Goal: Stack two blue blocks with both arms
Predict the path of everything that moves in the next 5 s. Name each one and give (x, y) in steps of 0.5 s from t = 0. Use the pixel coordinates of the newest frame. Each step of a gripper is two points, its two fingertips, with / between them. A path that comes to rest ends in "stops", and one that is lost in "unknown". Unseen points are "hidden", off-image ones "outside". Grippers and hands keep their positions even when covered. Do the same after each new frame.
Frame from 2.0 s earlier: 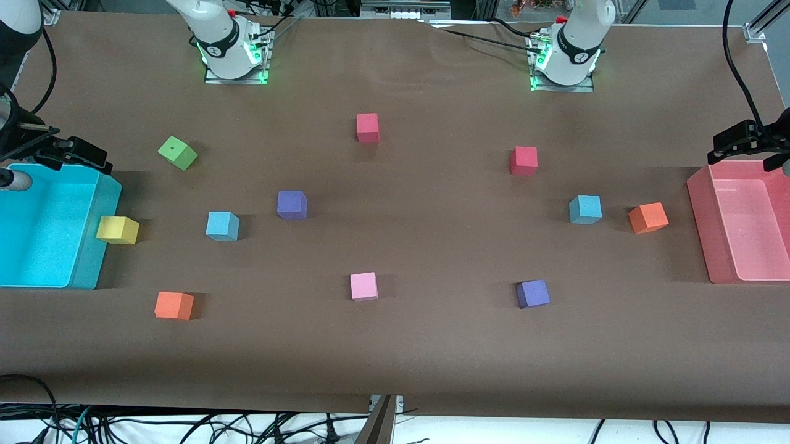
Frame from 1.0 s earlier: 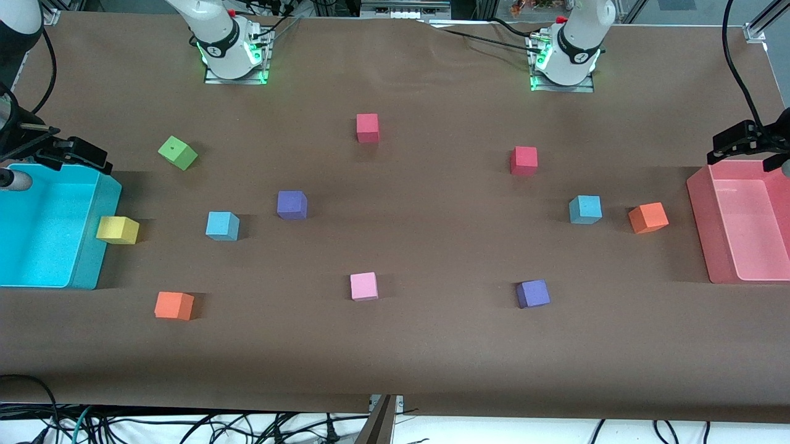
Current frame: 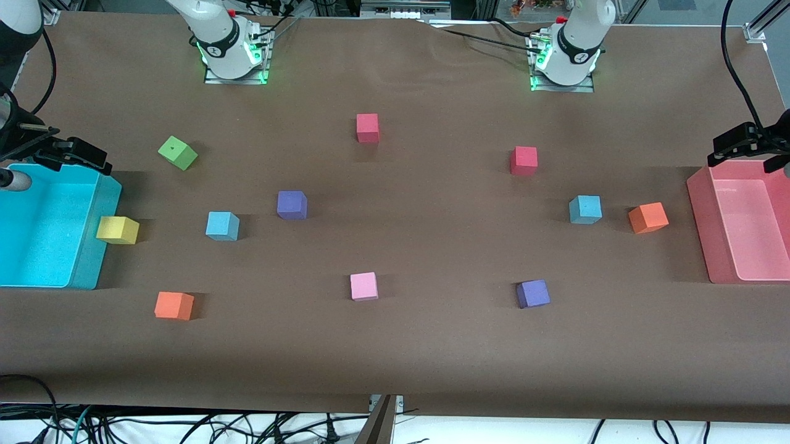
robot's right gripper: (63, 167)/(108, 171) (63, 167)/(108, 171) (63, 167)/(108, 171) (63, 167)/(108, 171) (63, 167)/(108, 171) (63, 167)/(108, 171) (63, 167)/(108, 171) (63, 167)/(108, 171) (67, 169)/(112, 172) (109, 185)/(152, 186) (164, 215)/(203, 213)

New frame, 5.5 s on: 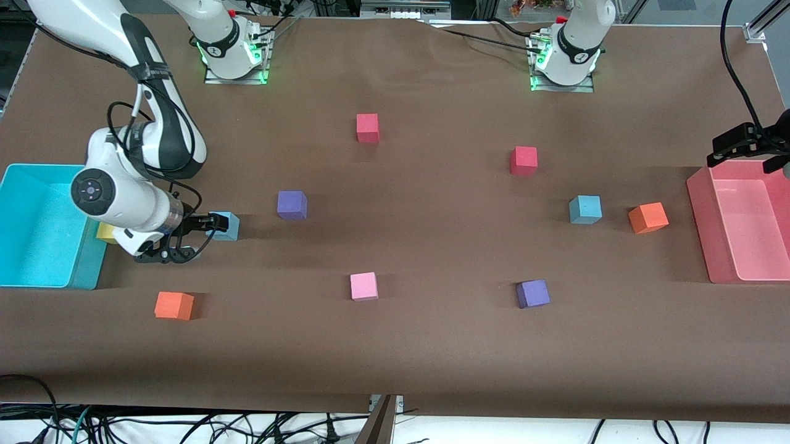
light blue block: (222, 226) (222, 226) (222, 226) (222, 226) (228, 225) (260, 216) (343, 204) hidden hidden hidden hidden
robot's right gripper: (188, 231)/(223, 229) (198, 231)/(231, 229) (205, 233)/(236, 232) (211, 232)/(236, 231) (208, 234)/(228, 232) (248, 223)/(269, 223) (337, 210)/(358, 210) (392, 200)/(411, 200) (403, 196)/(422, 195) (412, 190)/(431, 190) (413, 194)/(443, 193)

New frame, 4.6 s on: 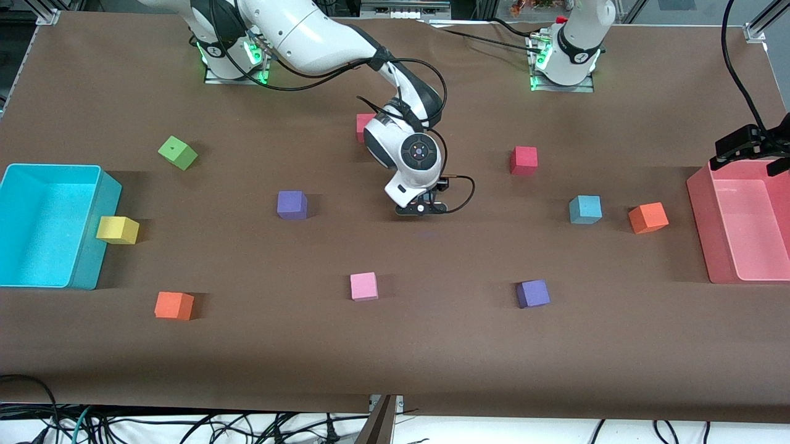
robot's left gripper: (714, 165)/(767, 170) (708, 170)/(760, 174) (679, 178)/(728, 185) (654, 185)/(701, 191) (685, 167)/(736, 171) (668, 177)/(716, 180) (615, 204)/(654, 208) (588, 212)/(622, 216) (569, 212)/(600, 216) (569, 208)/(596, 211) (578, 212)/(597, 213)
robot's right gripper: (413, 191)/(431, 191) (412, 194)/(443, 193) (411, 199)/(442, 197) (395, 205)/(429, 202) (383, 213)/(416, 196) (370, 229)/(393, 201) (365, 224)/(380, 193) (375, 208)/(385, 176) (379, 209)/(386, 178) (386, 210)/(393, 179) (394, 214)/(401, 184)

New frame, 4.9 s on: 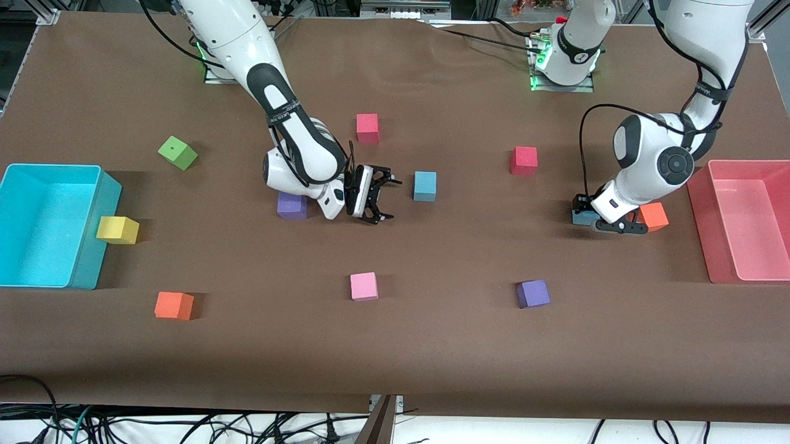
light blue block: (586, 211) (556, 207) (526, 203) (471, 189) (435, 183) (427, 182) stops
robot's left gripper: (577, 211)/(596, 213) (582, 212)/(601, 215) (519, 203)/(540, 204) (456, 183)/(476, 181) (428, 180)/(447, 178) (421, 177)/(440, 175) (417, 179)/(436, 177) (416, 178)/(435, 177) (416, 179)/(435, 178) (409, 183)/(440, 181) (415, 185)/(448, 182)

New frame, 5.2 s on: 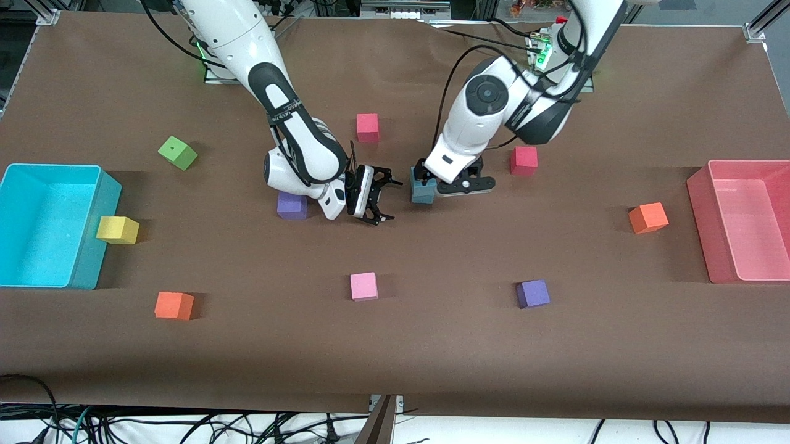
robot's left gripper: (424, 182)/(458, 178) (508, 179)/(548, 178) (618, 178)/(663, 184) (661, 166)/(712, 172) (652, 162)/(702, 168) (647, 164)/(698, 168) (648, 163)/(699, 165) (659, 164)/(707, 165) (664, 162)/(712, 163) (683, 154)/(732, 153) (690, 154)/(740, 152)
robot's right gripper: (393, 216)/(401, 185) (393, 216)/(401, 186) (391, 215)/(399, 185) (382, 216)/(390, 184) (334, 204)/(333, 169) (292, 193)/(291, 157) (260, 185)/(266, 149) (194, 186)/(213, 153) (126, 183)/(166, 163) (60, 174)/(113, 162) (68, 154)/(118, 155)

